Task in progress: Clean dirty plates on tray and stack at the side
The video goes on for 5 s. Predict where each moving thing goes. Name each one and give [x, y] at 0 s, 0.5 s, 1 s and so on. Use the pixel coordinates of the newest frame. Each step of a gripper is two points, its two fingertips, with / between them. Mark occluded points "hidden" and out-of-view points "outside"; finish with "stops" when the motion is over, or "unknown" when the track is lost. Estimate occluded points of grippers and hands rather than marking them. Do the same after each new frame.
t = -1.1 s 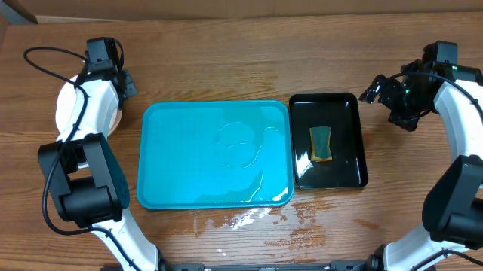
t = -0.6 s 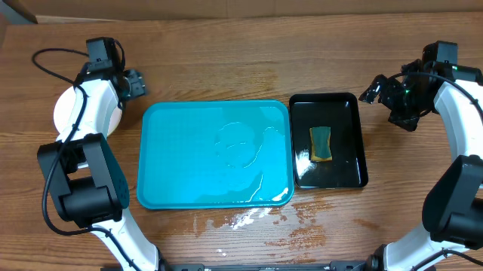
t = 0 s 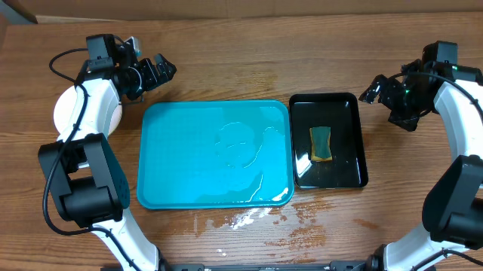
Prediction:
robot's left gripper: [150, 83]/[174, 68] [149, 83]/[174, 68] [149, 83]/[174, 68] [149, 83]/[173, 68] [149, 83]/[173, 68] [149, 83]/[173, 68] [149, 83]/[173, 68] [149, 83]/[173, 68] [149, 83]/[173, 68] [140, 69]/[171, 55] [72, 62]/[131, 64]
robot's right gripper: [360, 100]/[388, 119] [360, 100]/[388, 119] [360, 91]/[390, 109] [396, 96]/[441, 102] [413, 143]/[471, 141] [378, 150]/[428, 140] [354, 154]/[393, 148] stops

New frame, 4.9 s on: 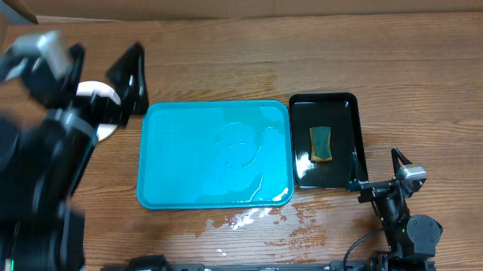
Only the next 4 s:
robot's left gripper: [81, 51]/[136, 51] [99, 126]/[151, 131] [132, 148]/[173, 152] [123, 149]/[163, 148] [128, 162]/[166, 156] stops

